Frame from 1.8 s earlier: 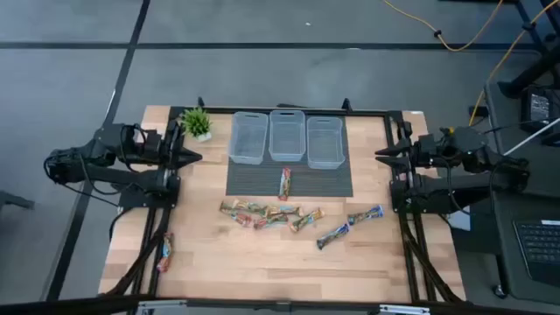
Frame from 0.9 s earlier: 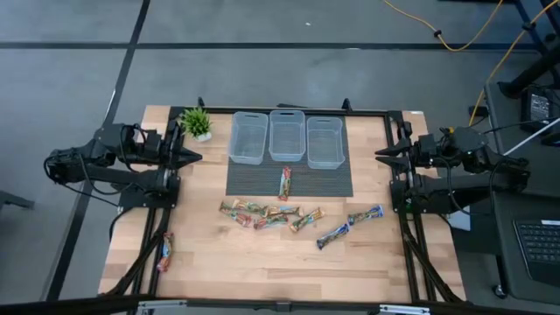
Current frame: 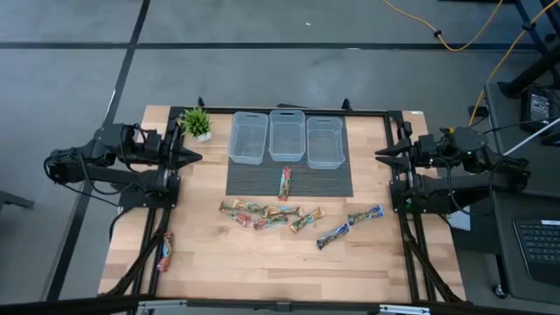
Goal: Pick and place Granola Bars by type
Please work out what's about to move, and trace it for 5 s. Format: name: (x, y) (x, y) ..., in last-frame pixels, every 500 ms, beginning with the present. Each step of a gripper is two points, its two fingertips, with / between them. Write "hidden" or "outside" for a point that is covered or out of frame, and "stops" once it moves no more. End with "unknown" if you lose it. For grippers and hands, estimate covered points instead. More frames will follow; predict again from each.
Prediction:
robot's left gripper: (203, 157)/(203, 157) (203, 157)/(203, 157) (203, 157)/(203, 157) (203, 157)/(203, 157) (199, 143)/(199, 144) (194, 127)/(194, 127) (192, 124)/(192, 124) (195, 127)/(195, 127) (197, 129)/(197, 129) (199, 132)/(199, 132) (200, 132)/(200, 132)
robot's right gripper: (375, 158)/(374, 154) (375, 158)/(374, 154) (374, 158)/(374, 153) (377, 169)/(375, 164) (374, 157)/(373, 153) (372, 154)/(371, 149) (364, 148)/(364, 143) (371, 163)/(372, 155) (376, 196)/(378, 185) (373, 221)/(373, 208) (365, 221)/(366, 207)

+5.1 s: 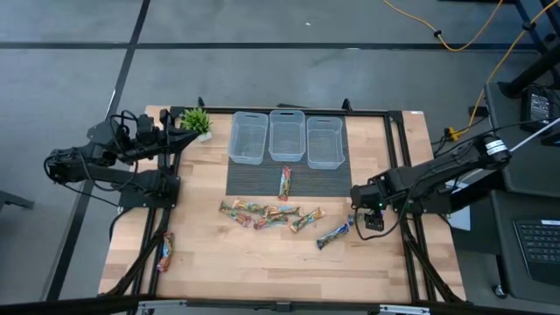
blue granola bar: (365, 215) (365, 215) (365, 214) (359, 185) (353, 156) (347, 127) (336, 117) (327, 120) (326, 136) (326, 136) (325, 147)
robot's right gripper: (367, 222)/(368, 206) (367, 222)/(368, 206) (365, 216)/(367, 207) (356, 214)/(357, 211) (333, 169)/(334, 166) (349, 136)/(350, 133) (339, 118)/(341, 116) (328, 122)/(330, 120) (328, 138)/(330, 136) (326, 139)/(328, 137) (327, 142)/(333, 137)

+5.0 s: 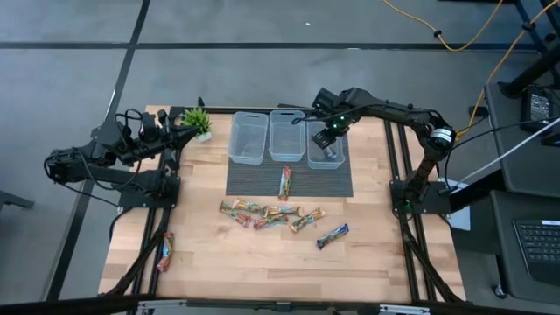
blue granola bar: (333, 236) (333, 236) (333, 236) (333, 236) (333, 236) hidden hidden hidden hidden hidden (322, 203)
robot's right gripper: (327, 142)/(333, 137) (339, 146)/(343, 140) (369, 198)/(367, 188) (356, 239)/(356, 228) (340, 239)/(340, 221) (335, 239)/(334, 218) (335, 246)/(334, 227) (335, 242)/(335, 223) (332, 234)/(332, 224) (334, 231)/(334, 229) (325, 209)/(325, 208)

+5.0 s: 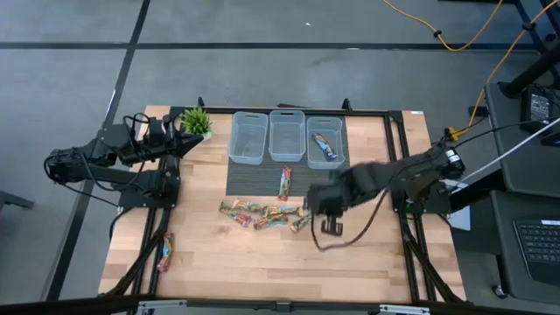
blue granola bar: (322, 203) (325, 158) (328, 113) (330, 113) (332, 123) (332, 133) (327, 142) (318, 151) stops
robot's left gripper: (204, 137)/(204, 137) (204, 137)/(204, 137) (204, 137)/(204, 137) (204, 137)/(204, 137) (204, 137)/(204, 137) (204, 136)/(204, 136) (204, 136)/(204, 136) (204, 136)/(204, 136) (204, 136)/(204, 136) (207, 139)/(207, 139) (232, 151)/(232, 155)
robot's right gripper: (325, 209)/(325, 208) (325, 150)/(326, 149) (330, 113)/(331, 111) (320, 108)/(321, 106) (338, 123)/(340, 122) (328, 138)/(329, 138) (329, 141)/(331, 140) (326, 138)/(331, 134) (335, 134)/(339, 127) (339, 168)/(337, 157) (339, 172)/(338, 161)

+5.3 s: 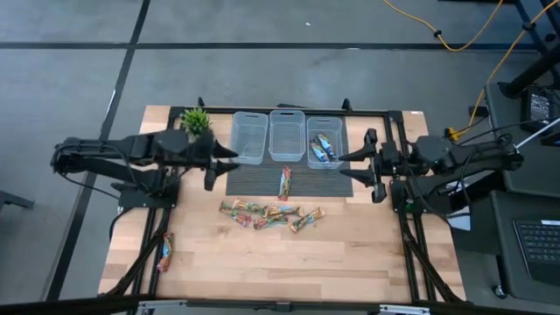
red granola bar: (235, 214) (235, 214) (235, 214) (235, 214) (235, 214) (235, 214) (238, 209) (245, 204) (249, 176) (250, 132) (250, 114)
robot's left gripper: (239, 157)/(240, 166) (232, 188)/(234, 197) (219, 200)/(222, 211) (219, 202)/(222, 217) (228, 202)/(229, 218) (229, 206)/(229, 220) (228, 211)/(228, 215) (232, 212)/(233, 215) (258, 174)/(259, 177) (250, 126)/(252, 128) (246, 112)/(248, 113)

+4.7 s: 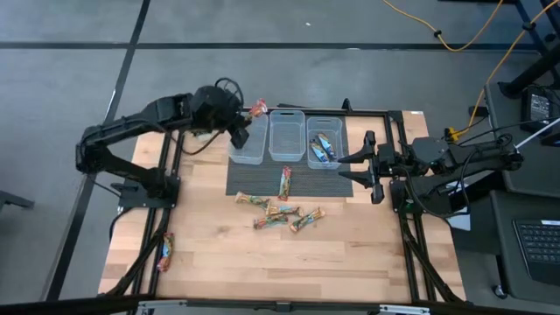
red granola bar: (250, 115) (249, 114) (252, 130) (250, 140) (251, 143) stops
robot's left gripper: (248, 119)/(249, 121) (244, 117)/(246, 119) (247, 128)/(248, 129) (242, 127)/(246, 131) (257, 132)/(261, 140) (257, 177)/(257, 188) (265, 205)/(267, 216) (264, 218)/(266, 228) (260, 216)/(263, 228) (263, 217)/(266, 230) (264, 221)/(265, 227)
robot's right gripper: (339, 173)/(338, 162) (339, 173)/(338, 162) (339, 174)/(338, 162) (339, 174)/(338, 162) (339, 174)/(338, 163) (343, 167)/(343, 156) (346, 168)/(345, 156) (349, 186)/(346, 174) stops

